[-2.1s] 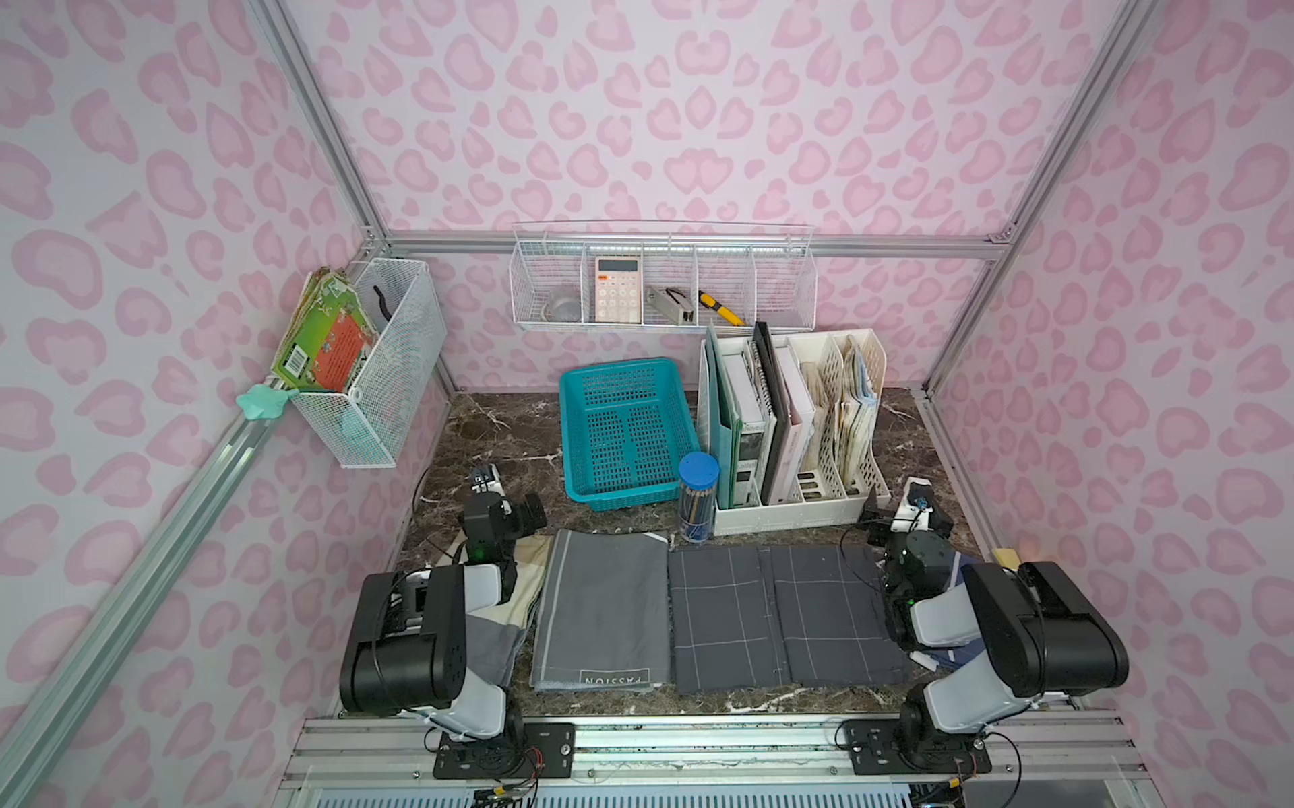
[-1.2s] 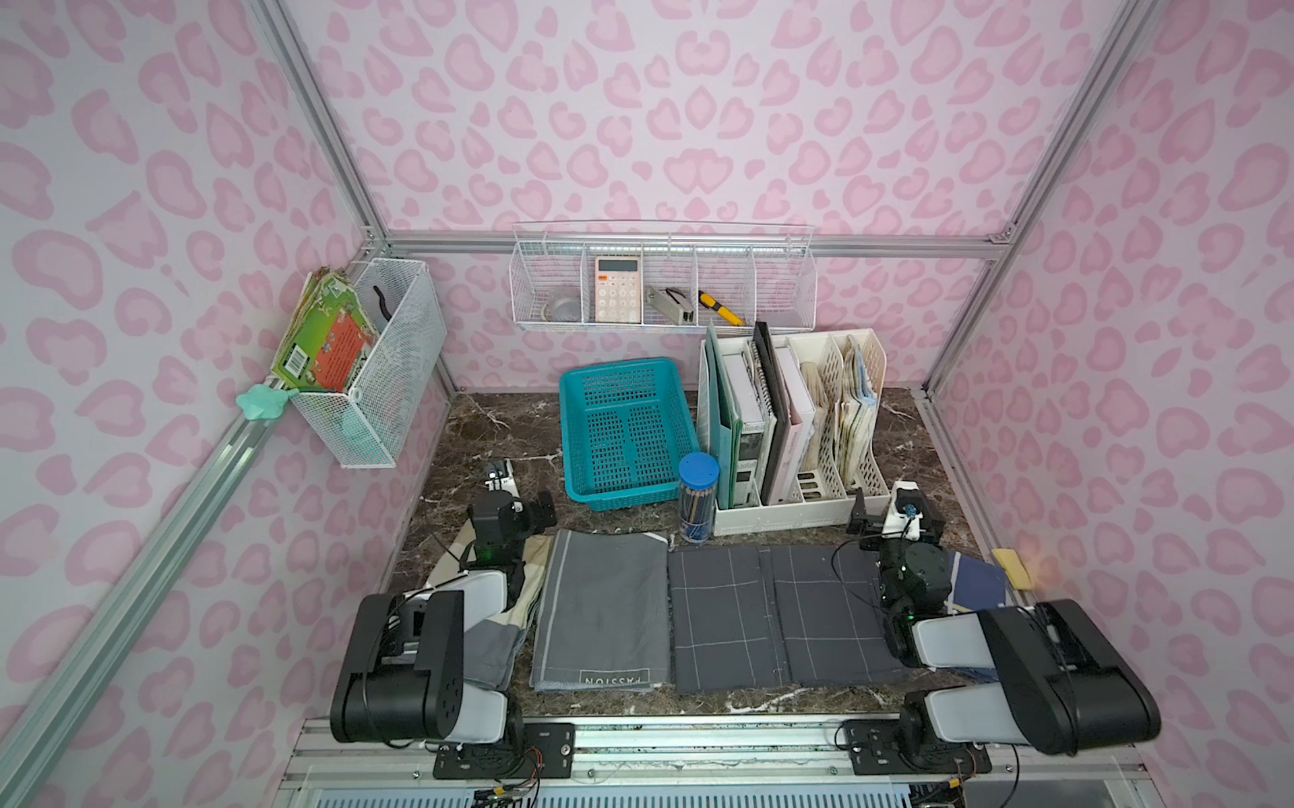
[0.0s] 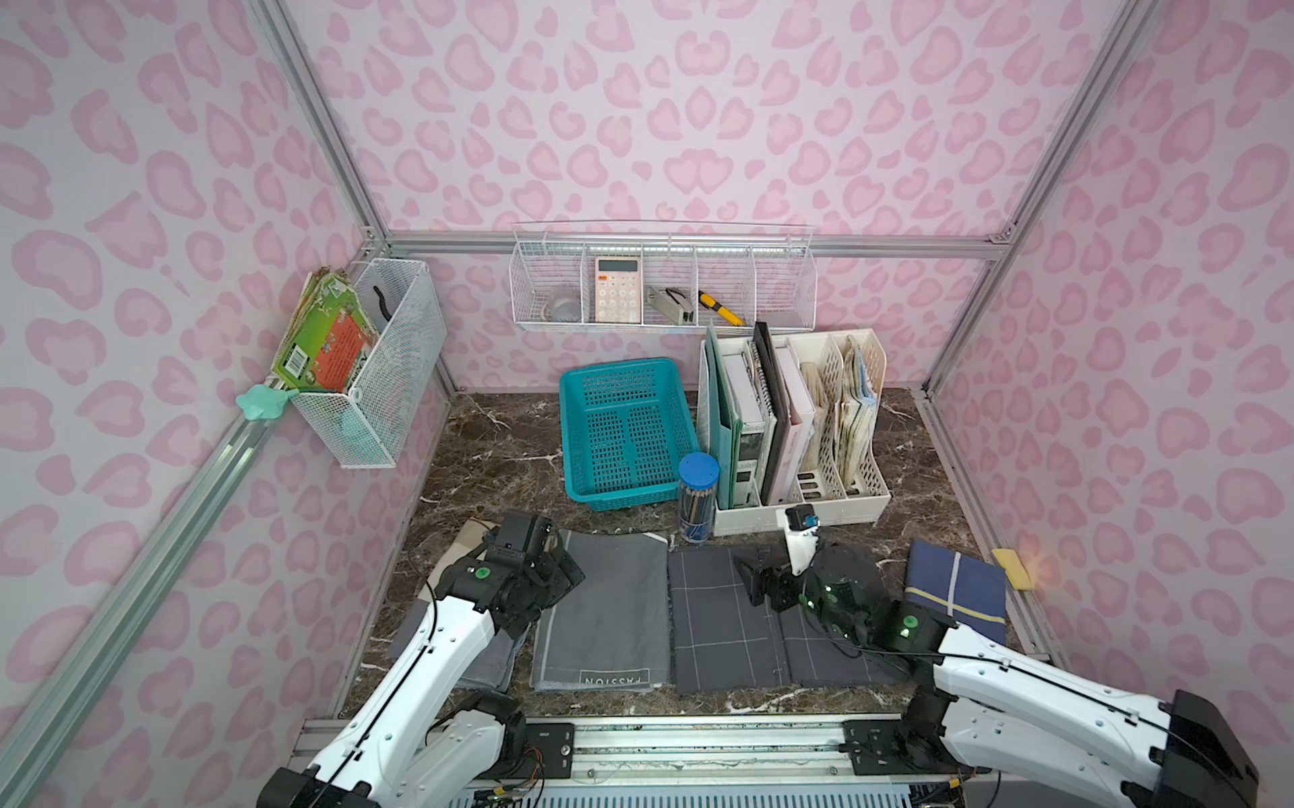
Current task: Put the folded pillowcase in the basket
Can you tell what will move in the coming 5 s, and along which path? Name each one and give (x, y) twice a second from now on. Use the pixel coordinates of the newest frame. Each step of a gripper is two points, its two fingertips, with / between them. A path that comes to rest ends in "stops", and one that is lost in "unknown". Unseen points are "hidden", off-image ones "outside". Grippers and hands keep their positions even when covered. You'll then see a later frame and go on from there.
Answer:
grey pillowcase with lettering: (602, 610) (602, 610) (602, 610) (602, 610) (602, 610) (604, 606) (605, 606) (601, 574) (599, 509) (606, 436) (617, 423)
robot's left gripper: (531, 611)/(573, 573) (535, 641)/(576, 602) (551, 636)/(576, 613) (536, 631)/(554, 613) (538, 632)/(565, 608) (546, 627)/(557, 616) (550, 623)/(554, 619) (563, 589)/(565, 587) (544, 509)/(546, 508) (561, 429)/(562, 428) (585, 415)/(587, 414)
robot's right gripper: (735, 558)/(778, 541) (662, 602)/(700, 573) (636, 608)/(665, 588) (636, 603)/(664, 587) (626, 610)/(653, 593) (625, 589)/(658, 570) (623, 597)/(644, 584) (615, 560)/(618, 558) (602, 465)/(606, 464) (615, 399)/(618, 398) (634, 391)/(636, 390)

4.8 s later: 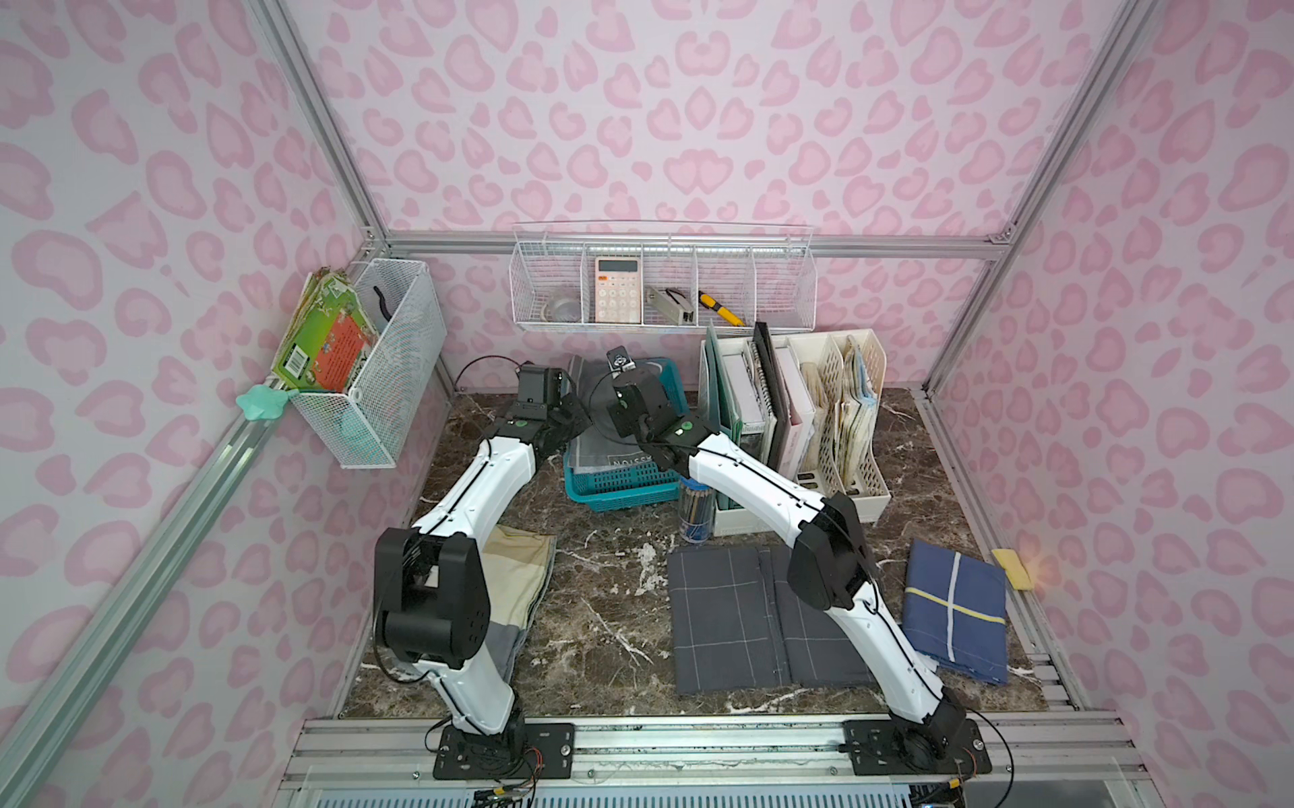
beige and grey pillowcase: (479, 602) (479, 602) (479, 602) (479, 602) (479, 602) (479, 602) (483, 601) (498, 597) (514, 594) stops
robot's left gripper: (576, 416)/(578, 415) (589, 421)/(591, 420) (575, 417)/(601, 399) (522, 476)/(560, 449) (466, 588)/(510, 543) (468, 632)/(500, 580) (515, 630)/(545, 582) (559, 601)/(596, 560) (483, 600)/(518, 552) (459, 613)/(486, 563) (474, 617)/(499, 573)
robot's right gripper: (628, 389)/(631, 388) (634, 398)/(637, 397) (611, 389)/(649, 372) (614, 422)/(658, 400) (642, 517)/(689, 491) (635, 548)/(682, 520) (650, 553)/(697, 527) (657, 549)/(704, 529) (627, 567)/(670, 547) (586, 571)/(627, 554) (564, 569)/(603, 559)

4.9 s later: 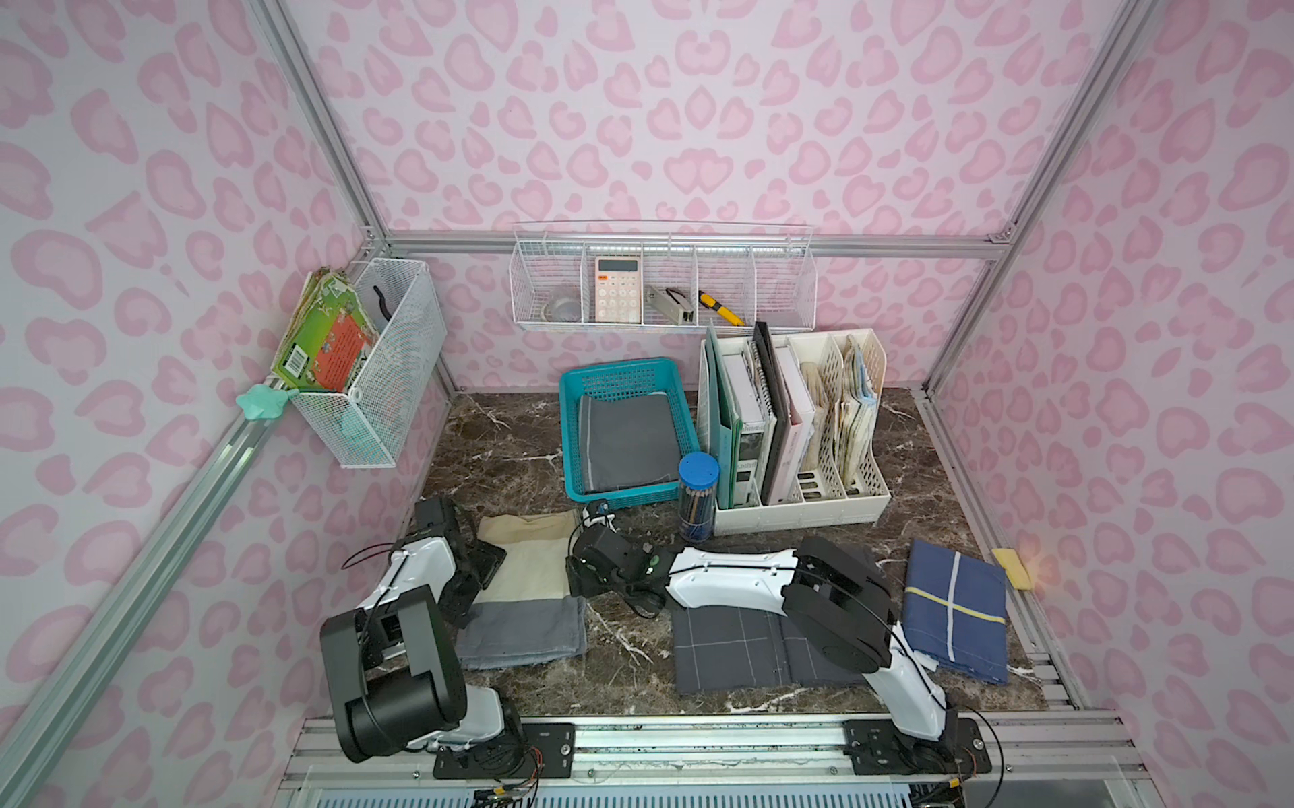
beige and grey pillowcase: (522, 592) (524, 592) (534, 588) (545, 584) (553, 582) (556, 591) (552, 563) (563, 499) (592, 436) (610, 422) (619, 430)
robot's left gripper: (474, 615)/(499, 569) (478, 615)/(500, 580) (497, 598)/(519, 561) (489, 607)/(511, 569) (512, 591)/(525, 572) (527, 590)/(528, 588) (512, 579)/(514, 575) (521, 519)/(523, 516) (554, 444)/(556, 441) (577, 428)/(579, 425) (588, 434)/(590, 431)
robot's right gripper: (567, 568)/(607, 556) (559, 572)/(592, 563) (574, 571)/(605, 564) (581, 568)/(610, 563) (587, 567)/(601, 564) (586, 572)/(588, 572) (584, 546)/(586, 545) (599, 466)/(601, 465) (623, 401)/(626, 400) (637, 390)/(639, 389) (645, 400)/(647, 399)

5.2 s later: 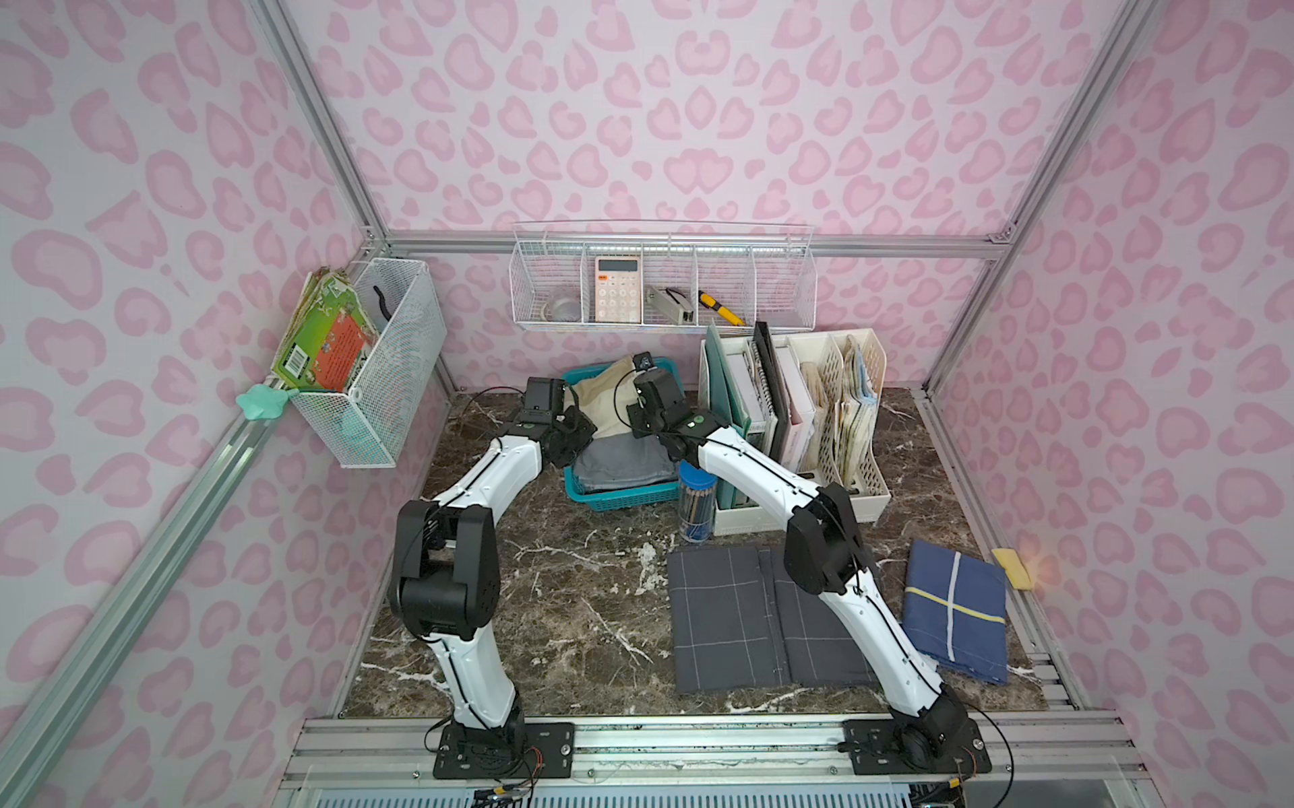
dark grey checked pillowcase: (726, 616) (726, 616) (726, 616) (726, 616) (726, 616) (726, 616) (726, 616) (722, 618) (663, 620) stops
robot's left gripper: (587, 436)/(590, 433) (575, 441)/(601, 412) (556, 449)/(589, 417) (546, 522)/(589, 492) (579, 587)/(626, 564) (599, 592)/(644, 572) (658, 602)/(695, 591) (670, 603)/(680, 600) (616, 604)/(619, 603) (584, 630)/(619, 614) (600, 634)/(624, 621)
robot's right gripper: (644, 400)/(646, 400) (633, 389)/(663, 381) (628, 380)/(663, 369) (667, 441)/(704, 428) (709, 520)/(744, 507) (718, 537)/(753, 527) (740, 552)/(776, 544) (744, 552)/(779, 545) (727, 566)/(761, 558) (692, 588)/(724, 578) (678, 607)/(706, 596)

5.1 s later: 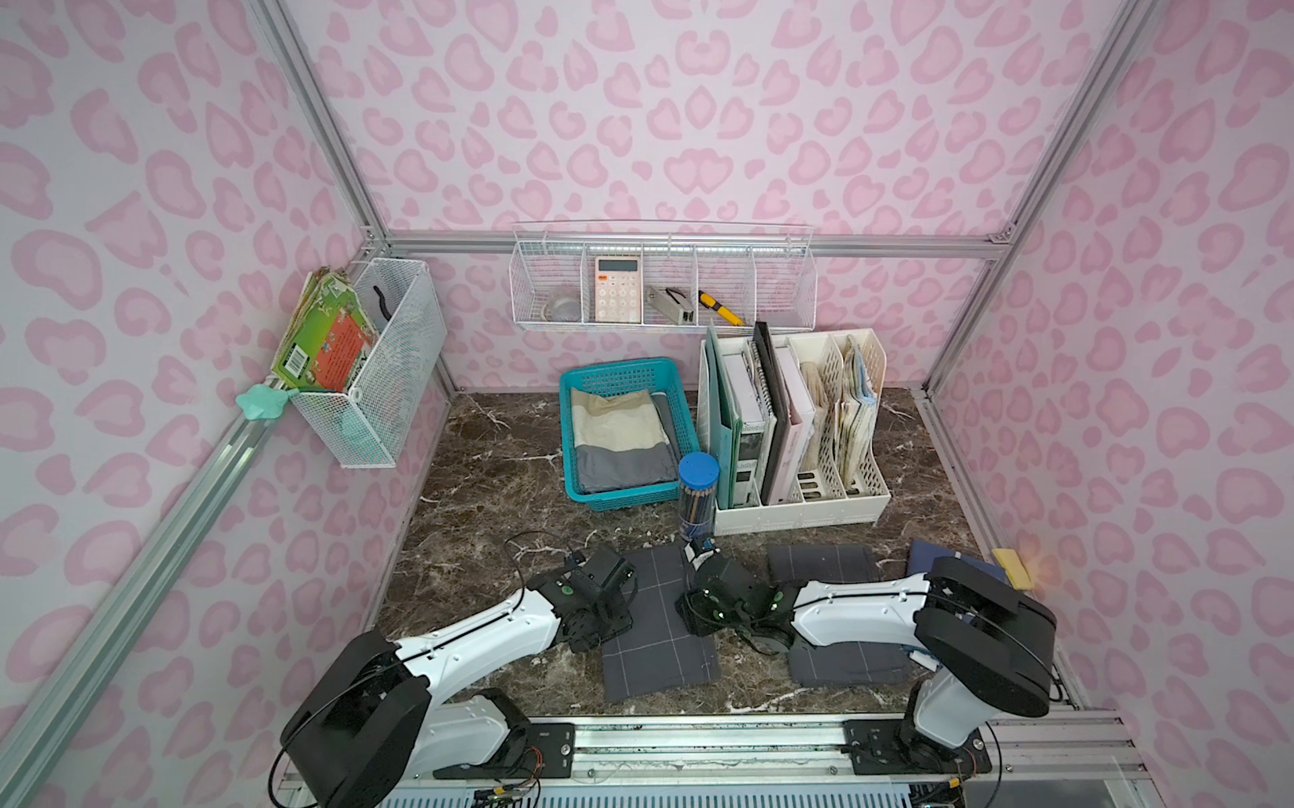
dark grey checked pillowcase: (655, 620) (647, 614) (628, 588) (601, 499) (604, 425) (617, 423) stops
robot's left gripper: (604, 632)/(624, 621) (616, 622)/(619, 620) (589, 596)/(593, 593) (572, 512)/(577, 510) (562, 437)/(566, 435) (577, 422)/(581, 420) (584, 426)/(590, 423) (573, 420)/(601, 405) (553, 463)/(587, 442) (558, 528)/(602, 508) (569, 563)/(617, 547)
robot's right gripper: (677, 606)/(703, 597) (678, 608)/(680, 607) (662, 579)/(664, 578) (626, 468)/(628, 467) (622, 394)/(624, 393) (629, 397)/(631, 397) (630, 402)/(632, 402) (613, 387)/(642, 378) (635, 392)/(672, 379) (694, 444)/(734, 430) (751, 504)/(790, 495)

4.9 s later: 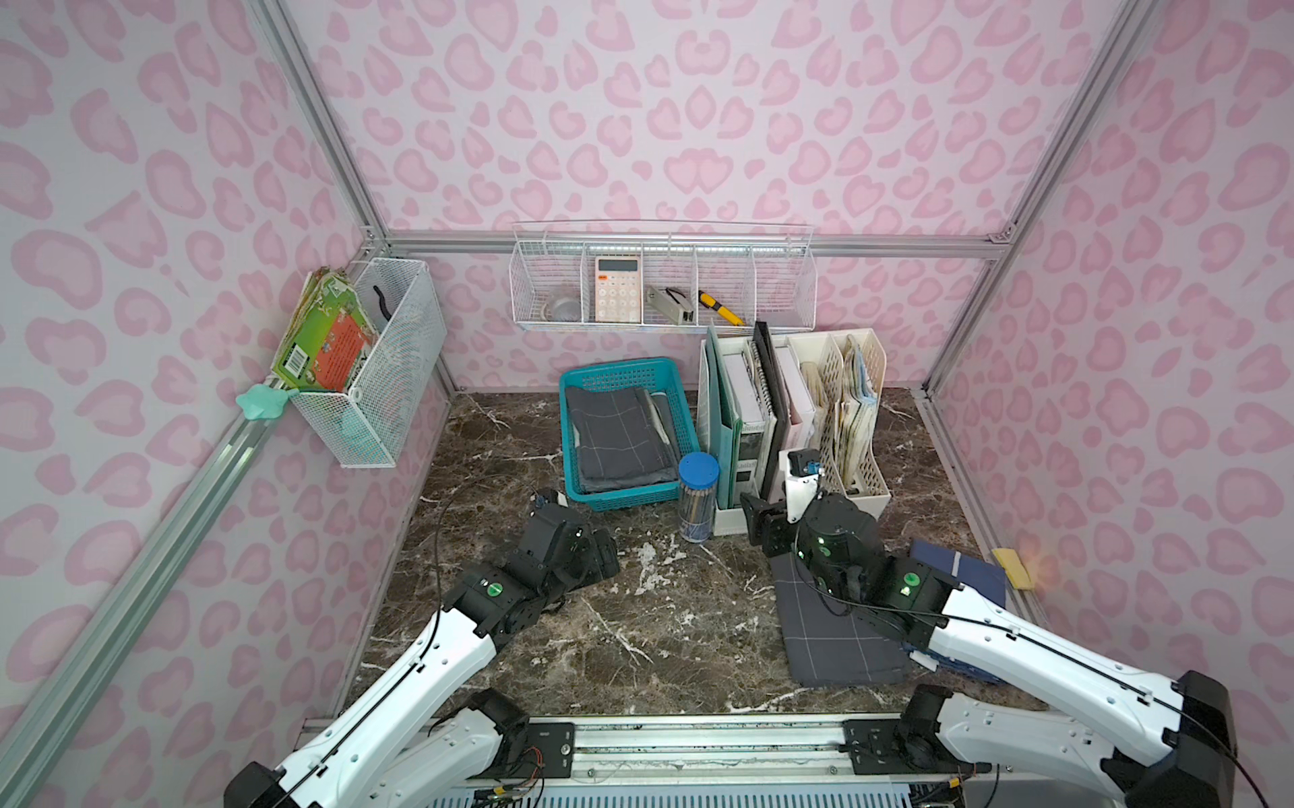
dark grey checked pillowcase: (837, 614) (837, 614) (835, 614) (815, 610) (800, 612) (791, 614) (752, 622) (754, 622) (713, 631) stops
robot's left gripper: (568, 561)/(616, 545) (572, 577)/(621, 562) (578, 588)/(626, 572) (587, 594)/(634, 576) (590, 601)/(636, 583) (605, 602)/(652, 586) (608, 605)/(655, 589) (655, 604)/(703, 596) (637, 609)/(684, 595) (618, 622)/(657, 607) (646, 611)/(670, 602)
robot's right gripper: (741, 496)/(781, 486) (775, 535)/(813, 532) (775, 568)/(811, 571) (744, 588)/(777, 591) (726, 571)/(759, 573) (753, 608)/(788, 607) (708, 612)/(740, 605) (758, 591)/(793, 592) (721, 625)/(752, 616) (745, 599)/(776, 595) (732, 623)/(755, 619)

